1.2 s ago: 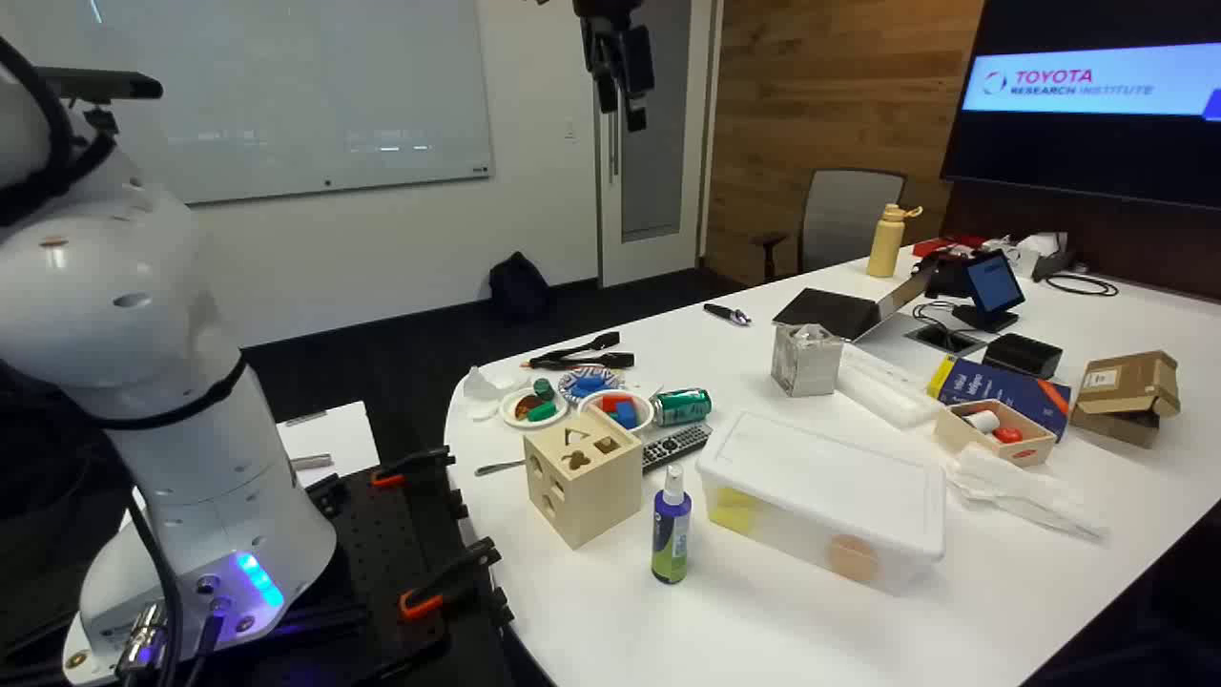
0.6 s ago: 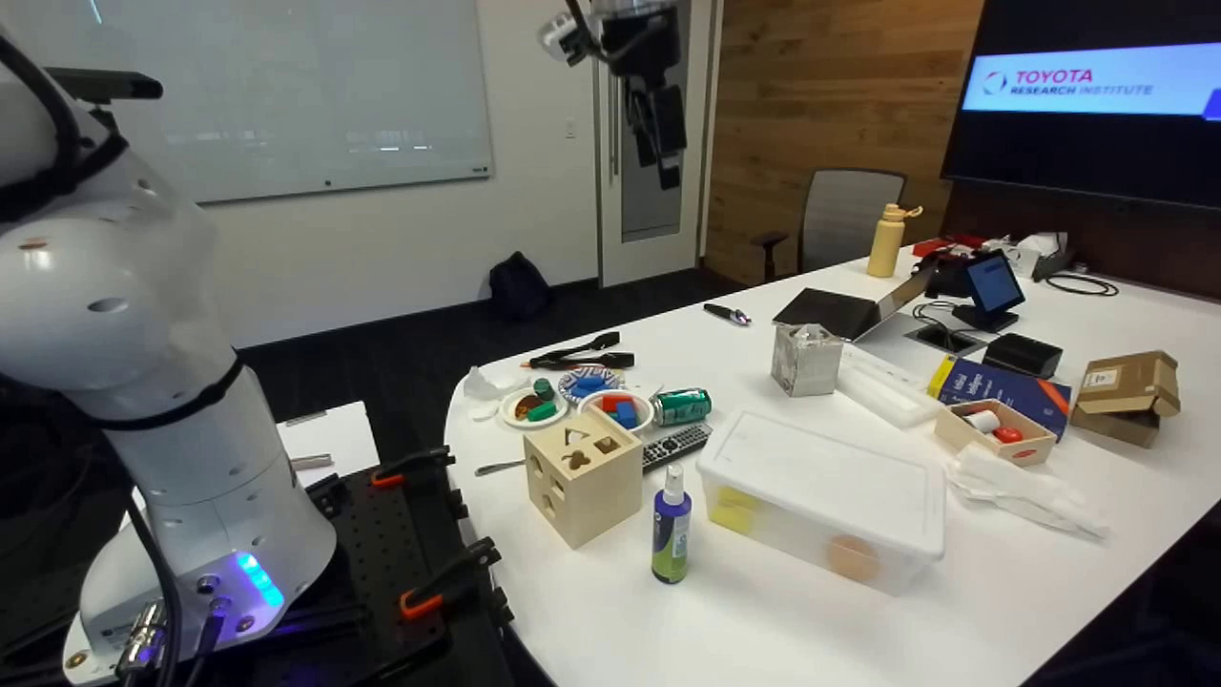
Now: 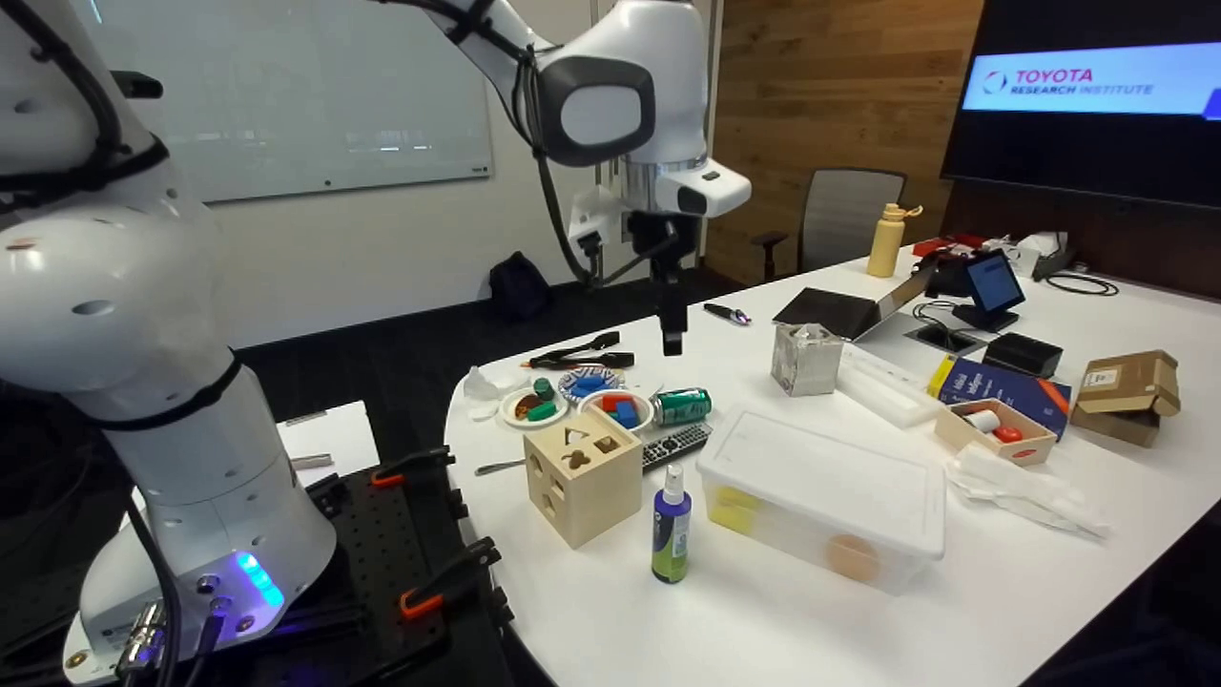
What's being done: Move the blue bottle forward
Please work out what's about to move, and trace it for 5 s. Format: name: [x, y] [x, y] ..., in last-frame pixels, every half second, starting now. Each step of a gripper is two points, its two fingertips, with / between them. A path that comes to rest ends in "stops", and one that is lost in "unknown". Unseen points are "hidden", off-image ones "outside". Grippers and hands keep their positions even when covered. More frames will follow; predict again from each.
blue spray bottle: [670, 529] [670, 529] [670, 529] [670, 529] [672, 526] [675, 522] [674, 512] [677, 491] [682, 484] [692, 500] [698, 506]
gripper: [674, 352]/[665, 317] [664, 427]/[663, 385] [660, 472]/[664, 426] [669, 496]/[673, 452] [675, 488]/[676, 473] [679, 484]/[680, 471] [679, 470]/[680, 457] [680, 452]/[681, 440] [689, 405]/[689, 395] [688, 365]/[687, 355] [686, 384]/[686, 373]

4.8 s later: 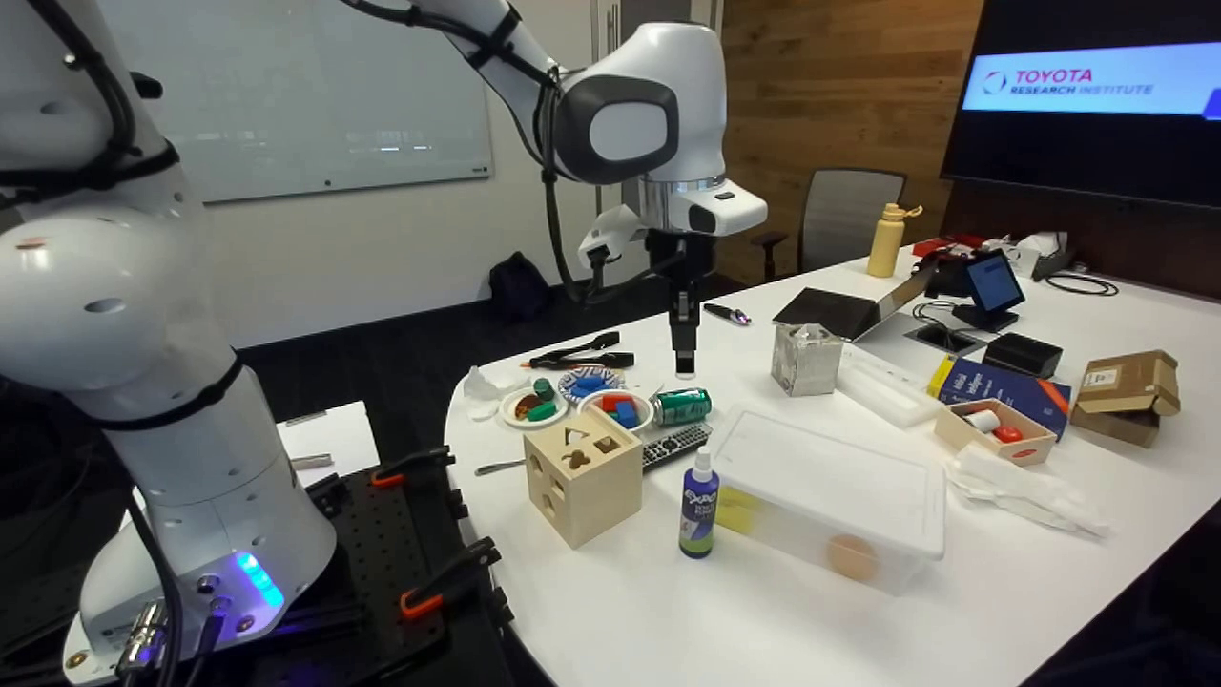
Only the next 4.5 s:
gripper: [687, 370]/[687, 360] [677, 419]/[680, 407] [682, 515]/[686, 501] [687, 562]/[693, 547] [685, 605]/[691, 589] [692, 626]/[707, 585] [727, 567]/[740, 512] [724, 547]/[736, 494] [710, 559]/[724, 505] unknown

